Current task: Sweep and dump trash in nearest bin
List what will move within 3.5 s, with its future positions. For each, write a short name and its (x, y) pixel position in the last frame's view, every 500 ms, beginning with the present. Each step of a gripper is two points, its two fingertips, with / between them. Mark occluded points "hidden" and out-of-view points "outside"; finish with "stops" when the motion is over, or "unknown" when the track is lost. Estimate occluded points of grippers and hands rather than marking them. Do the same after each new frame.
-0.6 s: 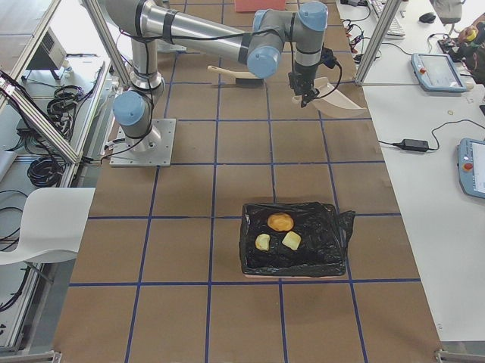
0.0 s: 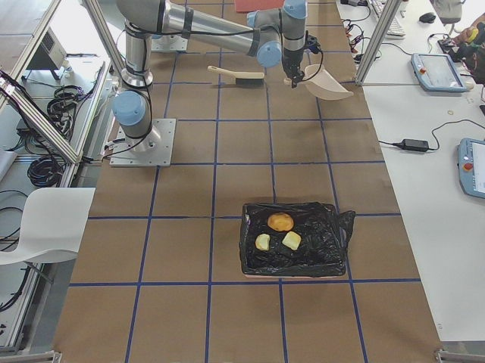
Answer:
beige dustpan: (322, 82) (317, 81) (312, 79) (308, 77) stops
robot's right gripper: (290, 83)/(293, 87) (282, 74)/(285, 78) (280, 68)/(281, 73) (278, 71)/(279, 75) (279, 69)/(280, 75) (285, 56)/(288, 68) (278, 51)/(281, 64) (265, 54)/(267, 68)

